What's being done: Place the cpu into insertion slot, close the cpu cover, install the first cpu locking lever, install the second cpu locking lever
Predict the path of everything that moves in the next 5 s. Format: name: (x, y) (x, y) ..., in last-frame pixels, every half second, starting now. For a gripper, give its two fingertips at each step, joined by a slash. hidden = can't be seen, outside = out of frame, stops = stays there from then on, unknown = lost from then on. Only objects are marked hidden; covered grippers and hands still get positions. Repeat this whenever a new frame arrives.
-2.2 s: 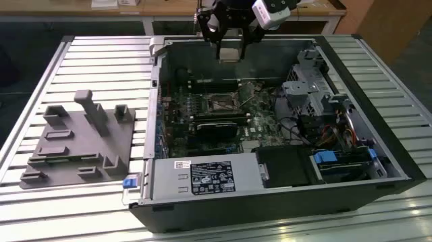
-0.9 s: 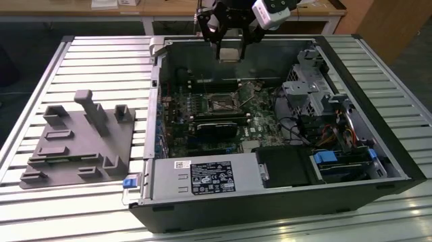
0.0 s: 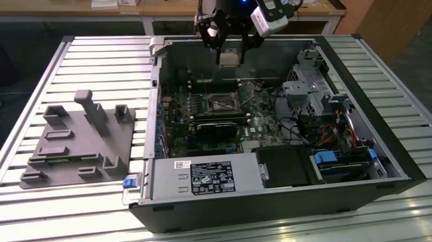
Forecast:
silver square CPU: (229, 60) (229, 64) (229, 66) (229, 69) (229, 72) (229, 74) (228, 75) (228, 76) (227, 78) stops
gripper: (240, 68)/(221, 68) (240, 71)/(220, 71) (239, 73)/(220, 74) (239, 76)/(220, 77) (239, 79)/(220, 79) (239, 80)/(220, 81) (238, 82)/(220, 82) (238, 82)/(220, 83) (237, 83)/(219, 84) stops

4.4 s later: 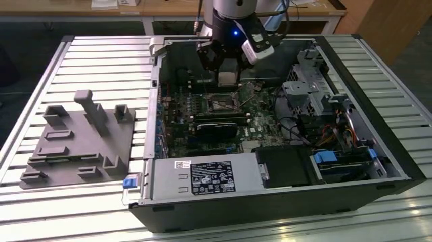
gripper: (237, 84)/(219, 85) (237, 86)/(219, 86) (237, 87)/(220, 86) (238, 89)/(220, 86) (238, 90)/(221, 86) (238, 91)/(222, 86) (238, 92)/(222, 87) (238, 94)/(223, 87) (238, 95)/(224, 87) stops

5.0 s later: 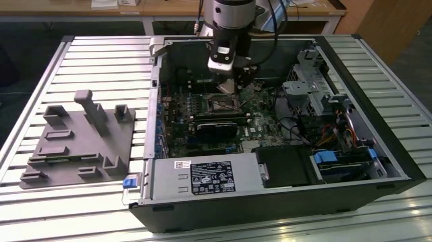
silver square CPU: (227, 87) (227, 88) (227, 88) (227, 89) (227, 90) (227, 92) (226, 93) stops
gripper: (238, 97)/(225, 88) (238, 98)/(226, 88) (237, 99)/(227, 89) (237, 101)/(228, 89) (236, 102)/(228, 90) (235, 103)/(229, 91) (234, 104)/(229, 92) (233, 105)/(229, 93) stops

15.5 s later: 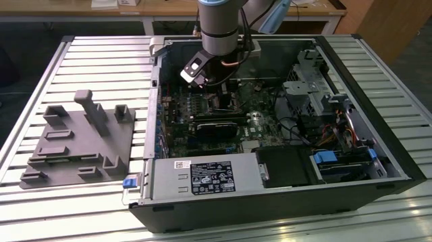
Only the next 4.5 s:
gripper: (225, 112)/(222, 100) (225, 113)/(222, 99) (225, 113)/(222, 99) (225, 112)/(222, 98) (225, 110)/(222, 97) (226, 108)/(223, 95) (226, 106)/(223, 93) (226, 104)/(223, 90) (227, 102)/(224, 88) (227, 101)/(224, 87)

